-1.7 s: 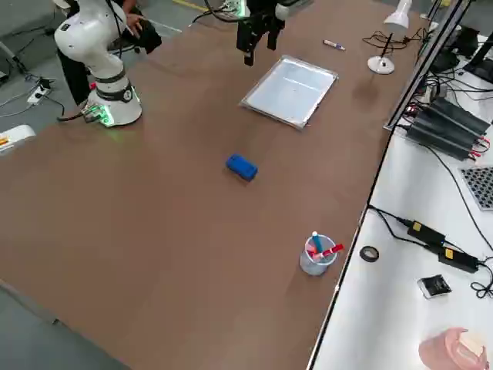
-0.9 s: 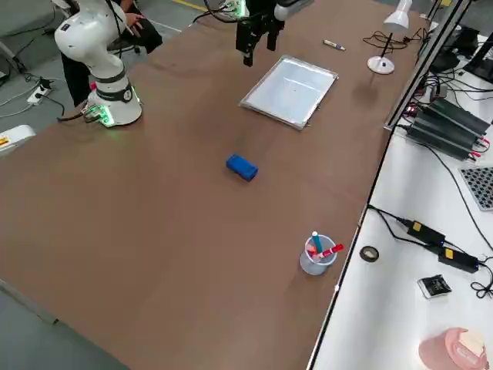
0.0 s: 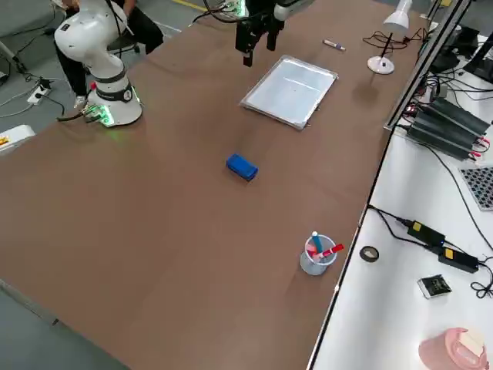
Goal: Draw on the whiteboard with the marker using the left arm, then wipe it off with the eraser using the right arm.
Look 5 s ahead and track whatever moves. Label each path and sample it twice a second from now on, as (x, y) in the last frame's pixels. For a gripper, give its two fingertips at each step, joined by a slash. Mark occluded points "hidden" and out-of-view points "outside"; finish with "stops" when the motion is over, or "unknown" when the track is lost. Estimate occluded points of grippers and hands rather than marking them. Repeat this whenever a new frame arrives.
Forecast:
robot's left gripper: outside outside (339, 11)/(345, 5) (333, 24)/(339, 18) (327, 33)/(333, 27) (326, 39)/(332, 34) (326, 42)/(332, 37) (326, 43)/(331, 39) (327, 44)/(330, 41) (329, 44)/(330, 43) (331, 39)/(332, 38)

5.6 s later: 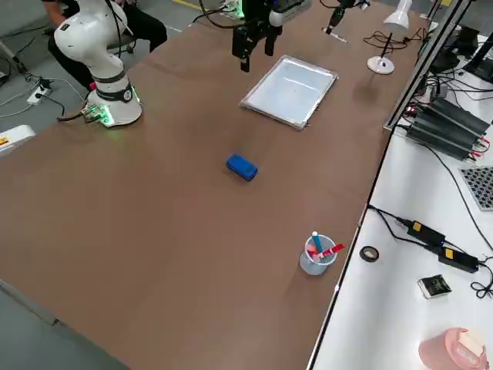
white marker: (334, 35) (320, 45) (309, 53) (301, 61) (293, 69) (290, 73) (288, 77) (286, 80) stops
robot's left gripper: (328, 33)/(328, 33) (316, 41)/(314, 41) (307, 48)/(304, 47) (301, 56)/(298, 54) (296, 66)/(293, 64) (295, 70)/(292, 68) (292, 72)/(289, 71) stops

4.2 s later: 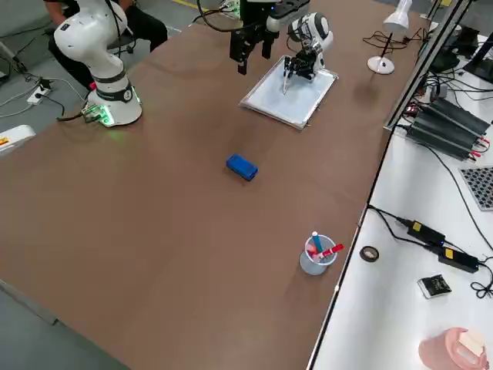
white marker: (286, 82) (288, 82) (290, 82) (289, 79) (290, 77) (293, 76) (297, 76) (305, 70) (316, 62) (326, 50) (336, 39)
robot's left gripper: (290, 76)/(287, 74) (292, 76)/(289, 74) (294, 76)/(290, 74) (296, 74)/(293, 72) (293, 71)/(290, 69) (295, 69)/(292, 68) (300, 70)/(297, 68) (307, 69)/(304, 68) (318, 60)/(315, 58) (328, 46)/(325, 45) (332, 34)/(331, 33)
robot's right gripper: (243, 72)/(265, 58) (242, 73)/(264, 59) (242, 74)/(264, 59) (241, 74)/(264, 59) (241, 74)/(263, 60) (241, 74)/(263, 60) (241, 74)/(263, 60) (240, 76)/(262, 62) (238, 83)/(260, 69) (239, 104)/(261, 89) (237, 131)/(258, 116)

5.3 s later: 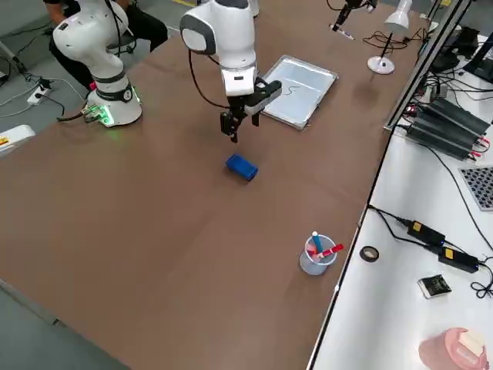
white marker: (342, 32) (341, 36) (340, 40) (339, 44) (337, 46) stops
robot's left gripper: (335, 30)/(335, 29) (341, 28)/(343, 27) (340, 35)/(341, 33) (332, 43)/(333, 42) (329, 45)/(331, 44) (327, 47)/(329, 45) (327, 47)/(330, 44) (327, 47)/(331, 44) (338, 41)/(344, 35) (359, 18)/(365, 11) outside
robot's right gripper: (236, 140)/(255, 126) (235, 149)/(255, 135) (240, 156)/(257, 142) (238, 163)/(254, 150) (235, 167)/(251, 154) (232, 168)/(247, 155) (232, 168)/(247, 154) (235, 166)/(248, 152) (235, 168)/(248, 153) stops

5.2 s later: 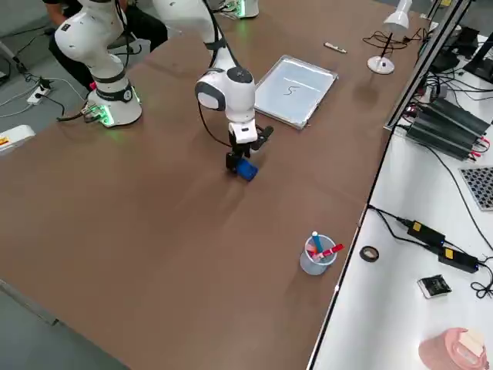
blue eraser: (243, 168) (242, 168) (248, 160) (262, 139) (278, 106) (289, 83) (287, 87) (284, 91) (285, 90) (289, 85) (292, 81)
robot's right gripper: (236, 172)/(248, 157) (236, 173)/(247, 160) (238, 172)/(246, 163) (250, 154)/(258, 146) (280, 105)/(288, 98) (285, 86)/(292, 79) (284, 97)/(290, 91) (282, 98)/(288, 91) (280, 96)/(286, 90) (286, 91)/(292, 85) (289, 85)/(295, 79)

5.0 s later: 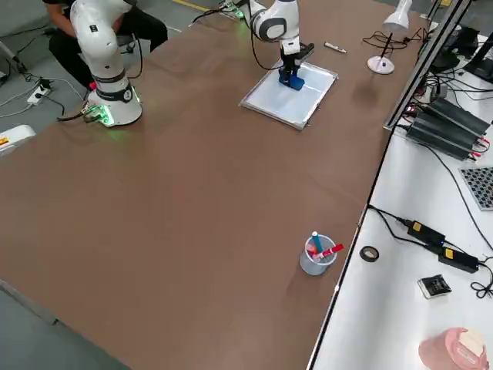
blue eraser: (292, 81) (295, 79) (298, 77) (300, 76) (293, 90) (290, 96) (291, 95) (291, 90) (292, 85) (292, 80) (293, 76)
robot's right gripper: (289, 85)/(295, 79) (292, 81)/(298, 75) (290, 80)/(297, 75) (296, 80)/(303, 75) (290, 93)/(296, 88) (286, 102)/(292, 96) (288, 99)/(294, 93) (288, 94)/(294, 88) (289, 87)/(296, 81) (290, 81)/(296, 76) (290, 80)/(297, 74)

